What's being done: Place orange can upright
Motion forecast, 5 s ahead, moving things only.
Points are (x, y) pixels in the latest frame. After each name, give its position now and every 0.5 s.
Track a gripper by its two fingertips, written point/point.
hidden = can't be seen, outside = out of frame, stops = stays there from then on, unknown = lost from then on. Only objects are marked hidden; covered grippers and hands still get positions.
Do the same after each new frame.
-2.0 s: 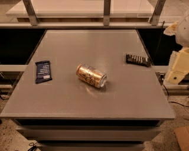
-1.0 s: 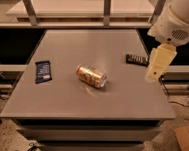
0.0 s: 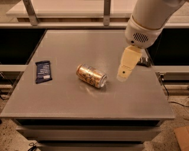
robot gripper: (121, 80)/(129, 37) (119, 80)/(127, 37) (114, 81)/(122, 39) (100, 82)/(110, 42) (87, 83)/(97, 45) (80, 85)/(95, 50) (76, 86)/(95, 53) (74, 86)/(96, 55) (71, 86)/(97, 57) (71, 85)/(98, 56) (72, 86)/(100, 57)

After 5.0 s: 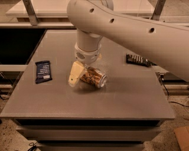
orange can: (92, 76) (92, 76) (92, 75) (92, 73) (92, 68) (90, 63) (83, 59) (81, 59) (77, 59) (71, 57) (63, 56)
robot gripper: (72, 86)/(100, 57) (73, 86)/(99, 59) (77, 84)/(96, 63) (81, 79)/(94, 64) (80, 73)/(93, 59) (75, 67)/(87, 54) (68, 62)/(79, 49) (66, 62)/(77, 48) (62, 62)/(73, 48) (56, 59)/(67, 45) (49, 56)/(61, 42)

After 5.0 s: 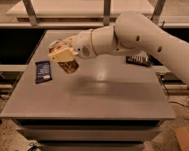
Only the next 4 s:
orange can: (63, 56) (60, 57) (58, 59) (57, 61) (58, 63) (58, 64) (58, 64) (58, 65) (60, 66)
robot gripper: (49, 56)/(61, 42) (46, 56)/(59, 43) (45, 58)/(58, 45) (45, 60)/(59, 47) (46, 62)/(60, 49) (46, 63)/(60, 50) (46, 63)/(60, 50) (46, 66)/(61, 48) (44, 76)/(64, 43)

